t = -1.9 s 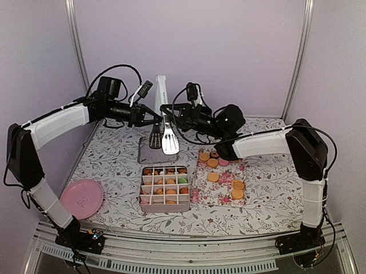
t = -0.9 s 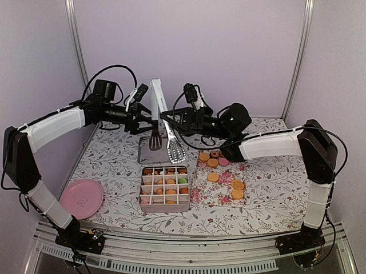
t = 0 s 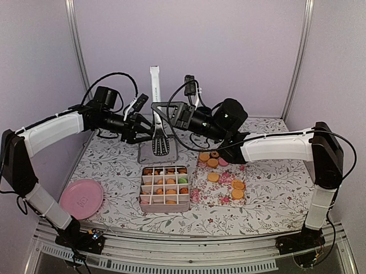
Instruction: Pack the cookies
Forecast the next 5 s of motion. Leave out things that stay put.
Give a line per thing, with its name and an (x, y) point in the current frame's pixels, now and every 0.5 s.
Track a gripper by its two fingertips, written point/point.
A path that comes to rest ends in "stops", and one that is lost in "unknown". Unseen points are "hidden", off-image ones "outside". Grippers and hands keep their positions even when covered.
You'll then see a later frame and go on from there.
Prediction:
metal tongs with white handle: (157, 112) (156, 111) (155, 113) (160, 127) (166, 139) (169, 141) (170, 142) (183, 143) (218, 150) (240, 156) (245, 161)
robot's left gripper: (156, 130)/(155, 137) (159, 132)/(158, 133) (158, 134)/(158, 134) (161, 148)/(161, 148) (163, 157)/(163, 157) (163, 158)/(163, 158) (161, 161)/(161, 161) (161, 151)/(160, 163) (139, 133)/(143, 146) (137, 137)/(143, 149) (137, 137)/(142, 150)
robot's right gripper: (153, 106)/(153, 106) (151, 103)/(151, 103) (151, 105)/(151, 108) (176, 104)/(178, 96) (171, 135)/(171, 123) (168, 134)/(169, 127) (169, 137)/(169, 131) (179, 141)/(181, 137) (219, 142)/(225, 137) (234, 153)/(241, 148) (237, 160)/(244, 156)

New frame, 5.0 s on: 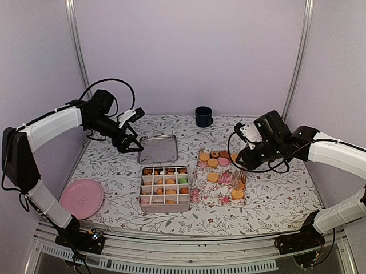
metal tongs with white handle: (245, 162) (244, 160) (245, 157) (245, 152) (245, 156) (246, 158) (244, 159) (216, 160) (192, 162) (185, 168) (186, 171)
round orange cookie: (239, 186) (240, 184) (241, 182) (241, 181) (241, 180) (241, 180) (238, 181) (211, 183) (187, 187) (181, 193) (183, 196)
robot's right gripper: (237, 160)/(244, 156) (240, 157)/(246, 154) (240, 155)/(246, 152) (241, 148)/(245, 145) (239, 154)/(245, 150) (239, 157)/(246, 151) (241, 155)/(246, 152) (234, 140)/(238, 137) (184, 162)/(189, 158) (178, 163)/(184, 158) (181, 169)/(188, 162)

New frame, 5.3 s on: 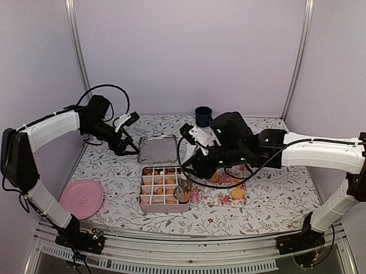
metal tongs with white handle: (187, 171) (188, 172) (188, 171) (193, 165) (217, 161) (231, 166) (229, 169) stops
tin lid with rabbit picture: (158, 149) (158, 149) (158, 149) (158, 149) (158, 149) (158, 149) (158, 149) (158, 149) (157, 149) (155, 143) (157, 131)
robot's left gripper: (132, 142)/(138, 152) (132, 142)/(138, 152) (132, 142)/(138, 152) (132, 142)/(138, 152) (128, 141)/(139, 147) (133, 145)/(145, 148) (135, 144)/(146, 148) (139, 142)/(144, 144) (140, 143)/(141, 143) (145, 122)/(145, 122) (145, 115)/(146, 115)
robot's right gripper: (181, 168)/(188, 161) (183, 167)/(189, 161) (184, 168)/(189, 163) (185, 168)/(189, 164) (224, 140)/(229, 139) (241, 150)/(249, 156) (240, 153)/(250, 162) (240, 149)/(252, 156) (231, 148)/(245, 153) (216, 139)/(231, 143) (183, 130)/(194, 134)

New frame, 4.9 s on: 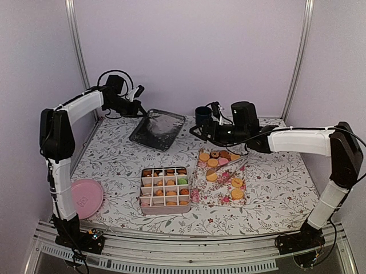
tin lid with rabbit picture: (158, 130) (155, 133) (158, 136) (166, 128) (157, 149) (166, 171) (168, 182) (169, 187) stops
robot's left gripper: (146, 115)/(146, 115) (144, 118)/(144, 118) (144, 119)/(145, 119) (135, 118)/(146, 119) (109, 122)/(120, 122) (112, 132)/(122, 133) (126, 139)/(136, 144) (135, 147)/(144, 152) (142, 154)/(151, 160) (140, 163)/(148, 171) (137, 177)/(144, 185)
robot's right gripper: (191, 131)/(202, 136) (171, 130)/(179, 136) (171, 131)/(172, 132) (177, 123)/(178, 123) (165, 145)/(167, 143) (169, 175)/(169, 173) (168, 201)/(168, 188) (167, 219)/(168, 196) (169, 226)/(172, 200) (181, 195)/(192, 177) (186, 183)/(198, 176)

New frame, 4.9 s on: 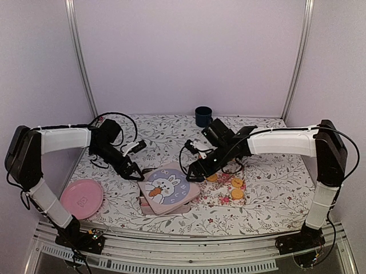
robot's left gripper: (136, 171)/(144, 179) (140, 178)/(146, 185) (140, 167)/(148, 176) (137, 177)/(143, 186) (140, 175)/(146, 184) (142, 166)/(149, 175) (137, 161)/(146, 173) (138, 171)/(145, 182) (144, 160)/(151, 169) (143, 158)/(152, 168) (93, 133)/(109, 139)
robot's right gripper: (187, 179)/(200, 172) (184, 190)/(195, 183) (183, 196)/(195, 189) (184, 196)/(195, 191) (182, 204)/(193, 197) (179, 203)/(190, 196) (178, 202)/(190, 195) (177, 189)/(189, 184) (181, 183)/(192, 179) (179, 176)/(194, 172) (227, 126)/(249, 126)

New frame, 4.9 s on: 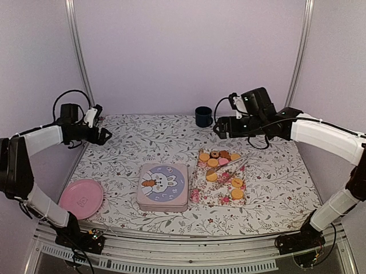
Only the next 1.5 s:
robot's left gripper: (97, 130)/(112, 136) (89, 141)/(107, 145) (86, 138)/(104, 140) (88, 141)/(107, 144)
robot's right gripper: (214, 129)/(236, 128) (280, 148)/(301, 151) (281, 143)/(301, 146) (281, 140)/(300, 142)

